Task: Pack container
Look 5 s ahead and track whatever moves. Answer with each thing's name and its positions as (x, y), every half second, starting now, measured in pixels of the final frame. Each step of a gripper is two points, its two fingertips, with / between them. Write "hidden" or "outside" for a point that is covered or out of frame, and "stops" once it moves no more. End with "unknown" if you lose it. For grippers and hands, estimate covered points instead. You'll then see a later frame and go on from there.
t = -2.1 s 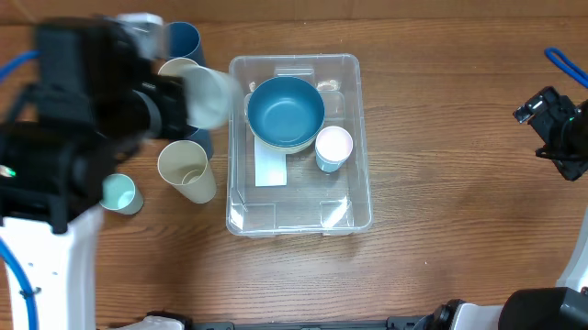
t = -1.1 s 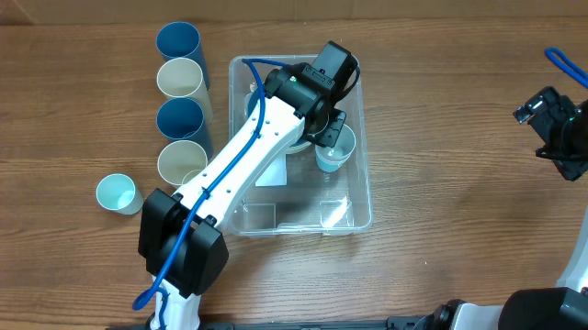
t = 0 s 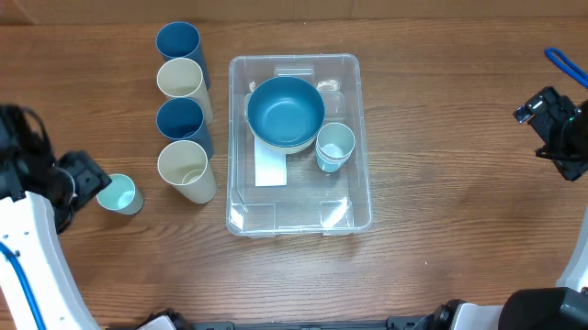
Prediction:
small mint green cup: (119, 194) (119, 194) (120, 192) (92, 144) (233, 115) (321, 134) (335, 141) stops
robot's left gripper: (70, 208)/(101, 181) (99, 217)/(115, 198) (108, 206)/(109, 206) (74, 169)/(74, 169) (212, 105)/(212, 105) (317, 126)/(317, 127) (307, 122)/(322, 131) (216, 53)/(255, 58) (134, 59)/(159, 45) (145, 59)/(168, 44) (146, 55)/(169, 41)

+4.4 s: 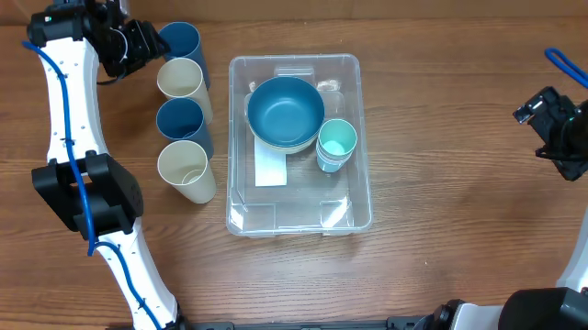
tall blue cup: (183, 55) (183, 55) (183, 55) (183, 55) (183, 55) (183, 55) (185, 58) (185, 57) (185, 53) (184, 43) (171, 27)
robot's left gripper: (146, 61)/(169, 47) (146, 56)/(169, 42) (142, 56)/(165, 42) (139, 50)/(162, 38) (155, 52)/(173, 43) (161, 53)/(172, 47) (162, 52)/(168, 48) (159, 51)/(163, 49) (157, 46)/(161, 43) (157, 43)/(158, 42) (132, 9)/(132, 9)

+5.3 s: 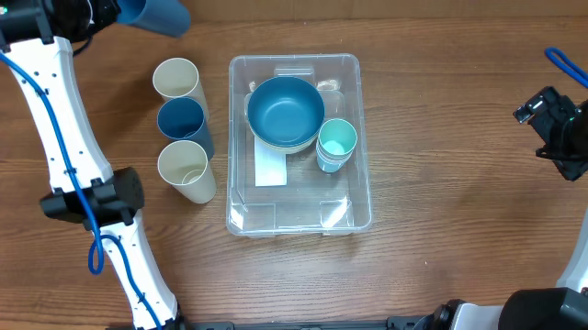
tall blue cup: (151, 12) (209, 22) (259, 101) (279, 149) (280, 163) stops
tall cream cup: (181, 90) (181, 90) hidden (181, 90) (181, 90) (181, 90) (181, 90) (181, 90) (181, 90) (183, 84) (173, 63)
robot's left gripper: (118, 9)/(118, 9) (170, 14)/(170, 14) (237, 90)/(237, 90) (260, 137)/(260, 137) (258, 145)/(267, 146) (238, 127)/(264, 131) (119, 100)/(152, 88) (135, 97)/(158, 84) (149, 93)/(169, 82) (161, 86)/(162, 85) (153, 78)/(153, 78)

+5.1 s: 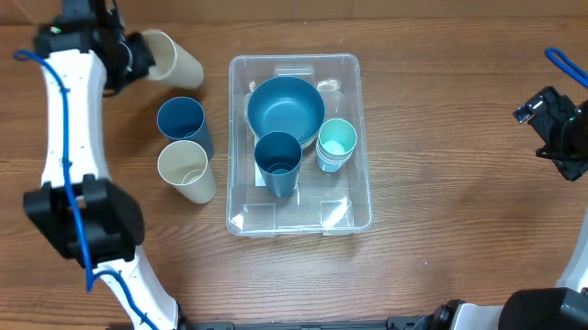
tall cream cup: (170, 60) (223, 88) (253, 120) (261, 142) (266, 149) (271, 152) (277, 155) stops
robot's left gripper: (146, 69)/(146, 69) (173, 88)/(174, 88) (234, 117)/(234, 117) (230, 131)/(231, 131) (232, 120)/(242, 122) (144, 95)/(180, 89) (127, 107)/(150, 96) (131, 115)/(157, 105) (146, 117)/(171, 110) (156, 111)/(165, 108) (157, 100)/(159, 99)

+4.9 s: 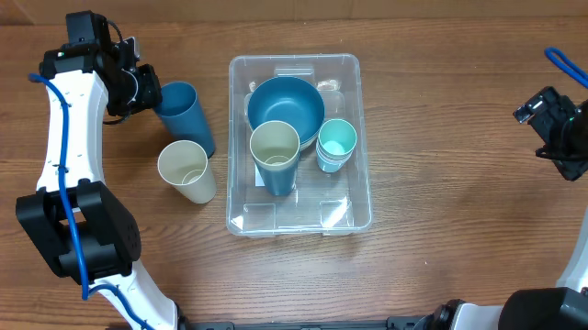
tall blue cup: (185, 119) (188, 123) (194, 122) (197, 114) (198, 90) (240, 73) (263, 79) (260, 112) (262, 118) (266, 127) (271, 139)
robot's left gripper: (156, 100)/(159, 99) (158, 107)/(164, 104) (176, 110)/(183, 108) (174, 112)/(175, 112) (151, 67)/(151, 67) (184, 44)/(184, 44) (218, 70)/(218, 70) (224, 108)/(224, 108) (231, 106)/(231, 106) (224, 107)/(247, 110) (145, 101)/(188, 98)

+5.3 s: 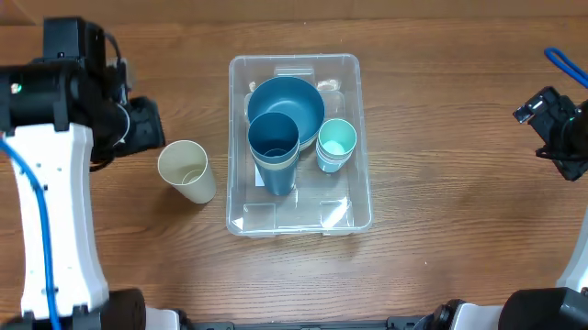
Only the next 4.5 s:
tall cream cup: (187, 171) (189, 172) (194, 165) (178, 128) (215, 120) (252, 112) (259, 117) (260, 125) (266, 132) (273, 138)
robot's left gripper: (130, 149)/(163, 139) (159, 179)/(185, 169) (175, 182)/(175, 182) (147, 110)/(147, 110) (221, 105)/(221, 105) (226, 108)/(226, 108) (229, 123)/(229, 123) (230, 124)/(230, 124) (222, 132)/(236, 133) (187, 119)/(236, 121)

